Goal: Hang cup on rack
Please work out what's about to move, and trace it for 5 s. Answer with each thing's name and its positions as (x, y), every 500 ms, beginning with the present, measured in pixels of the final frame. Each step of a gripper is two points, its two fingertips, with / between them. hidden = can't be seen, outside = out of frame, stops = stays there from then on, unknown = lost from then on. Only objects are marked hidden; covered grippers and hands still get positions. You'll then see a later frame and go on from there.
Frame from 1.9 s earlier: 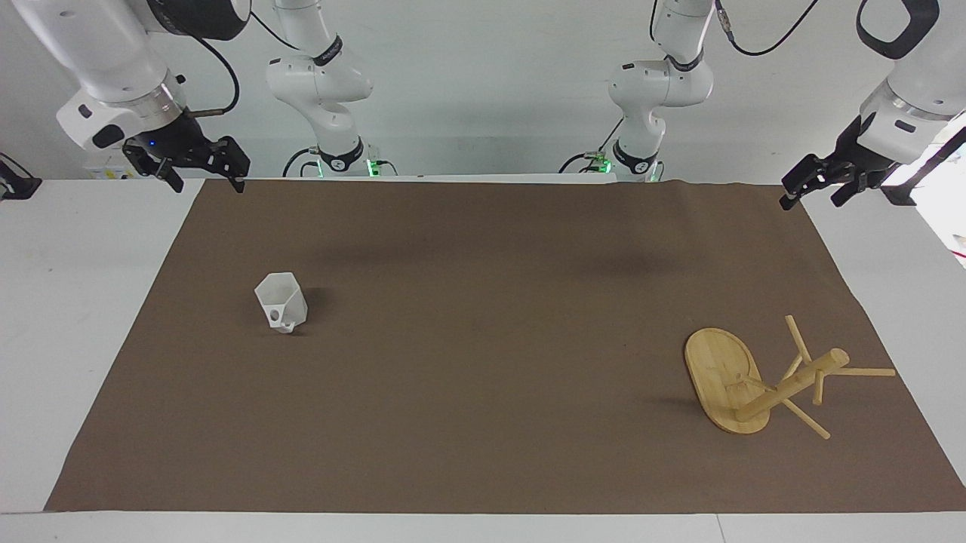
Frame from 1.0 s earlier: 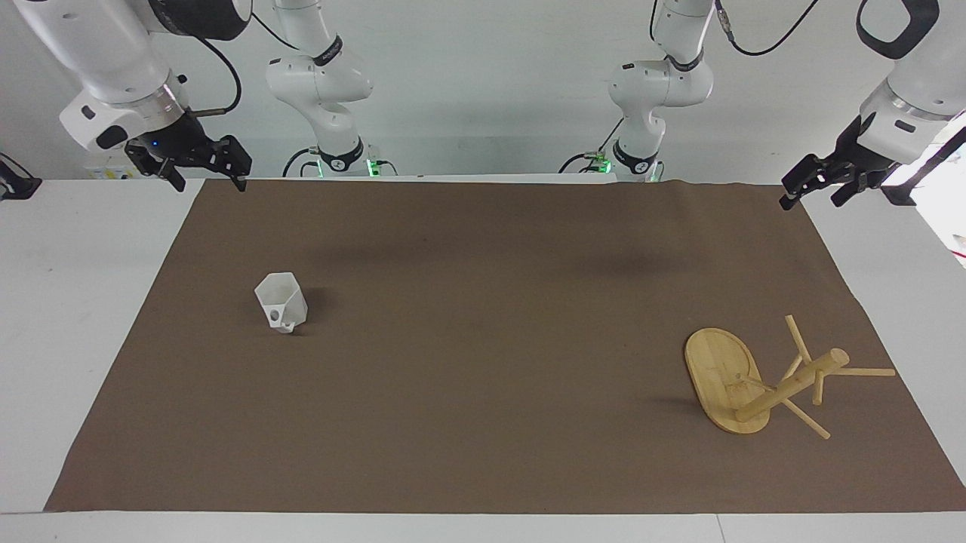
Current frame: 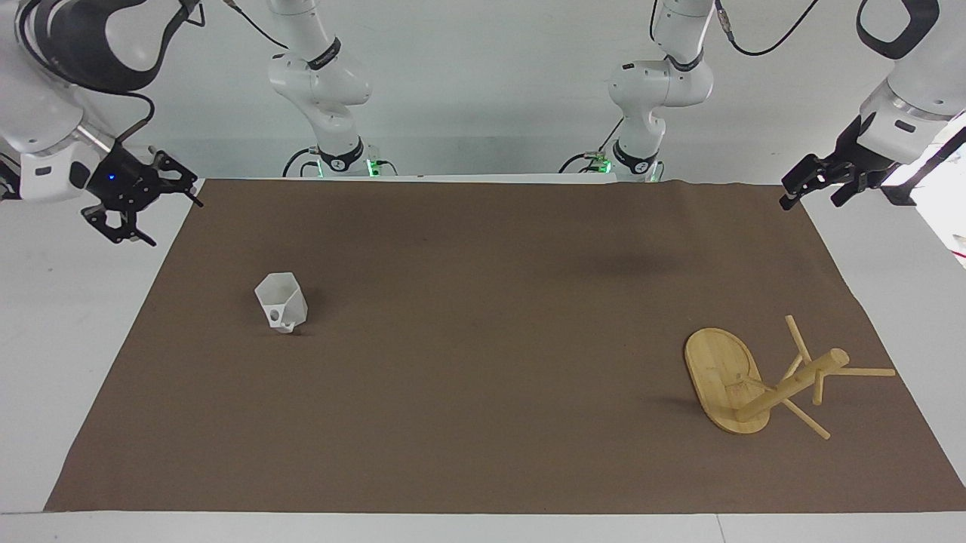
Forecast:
white hexagonal cup: (281, 302) (281, 302) (281, 302) (281, 302) (281, 302) (281, 302) (281, 302) (281, 301) (284, 299) (312, 297) (407, 301)
robot's left gripper: (788, 204)/(837, 200) (788, 204)/(837, 200) (788, 204)/(837, 200) (788, 204)/(837, 200) (788, 204)/(837, 200) (788, 204)/(837, 200) (785, 202)/(834, 197) (783, 200)/(831, 196) (780, 199)/(828, 194) (780, 199)/(828, 194) (739, 216)/(784, 204)
robot's right gripper: (155, 242)/(198, 207) (170, 285)/(192, 242) (215, 306)/(225, 265) (248, 323)/(257, 286) (259, 320)/(267, 285) (274, 323)/(280, 288) (277, 323)/(283, 288) (290, 323)/(294, 289) (293, 320)/(296, 292) (318, 320)/(319, 292) (415, 329)/(414, 298)

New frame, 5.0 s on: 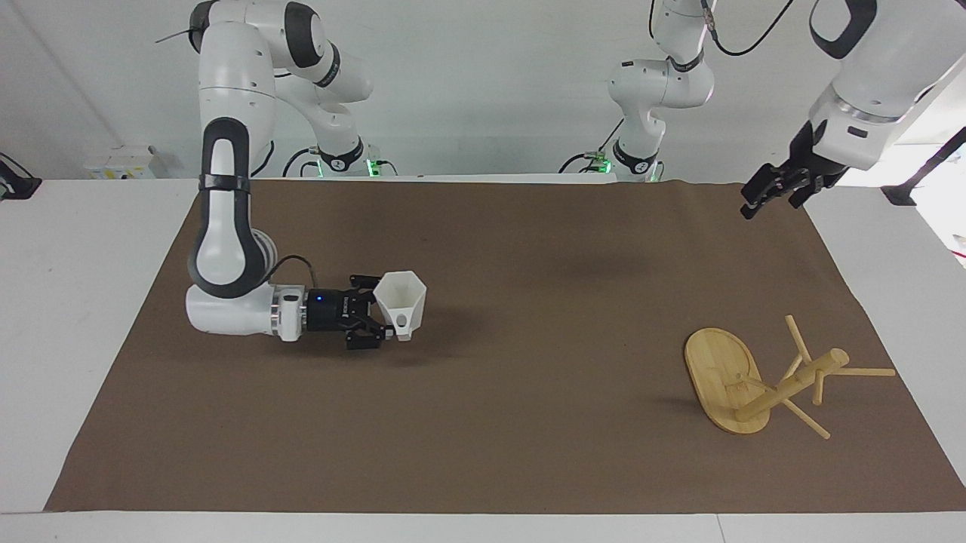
white hexagonal cup: (400, 302) (485, 297) (538, 293) (551, 291) (551, 290) (559, 294) (596, 301) (599, 287) (611, 302) (674, 338) (706, 364)
robot's left gripper: (749, 214)/(795, 203) (610, 254)/(650, 237) (570, 275)/(609, 257) (567, 292)/(596, 278) (571, 285)/(574, 284) (577, 285)/(579, 284) (614, 291)/(616, 289) (615, 279)/(616, 278) (627, 294)/(628, 294) (708, 325)/(709, 325) (716, 351)/(717, 351)
robot's right gripper: (407, 328)/(406, 297) (493, 327)/(492, 295) (543, 320)/(544, 289) (550, 316)/(551, 284) (552, 314)/(552, 283) (544, 322)/(546, 282) (467, 341)/(473, 300) (358, 306)/(366, 261) (264, 290)/(291, 247) (208, 236)/(260, 210) (190, 194)/(247, 190)

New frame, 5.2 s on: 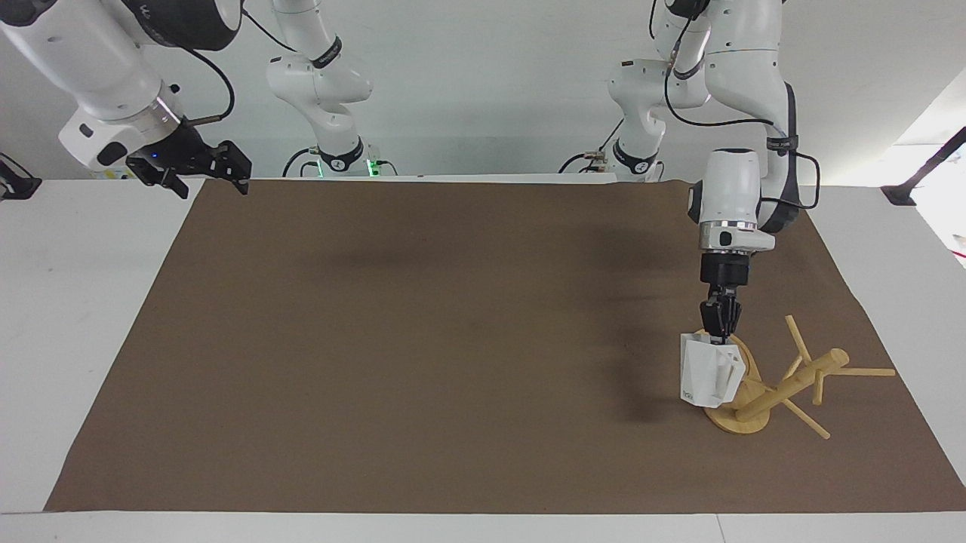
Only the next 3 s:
white hexagonal cup: (709, 371) (715, 379) (737, 390) stops
robot's left gripper: (720, 356)/(721, 356) (721, 362)/(722, 362) (740, 365)/(741, 364) (750, 371)/(755, 350) (753, 336)/(760, 306) (739, 270)/(766, 243) (790, 207)/(839, 198)

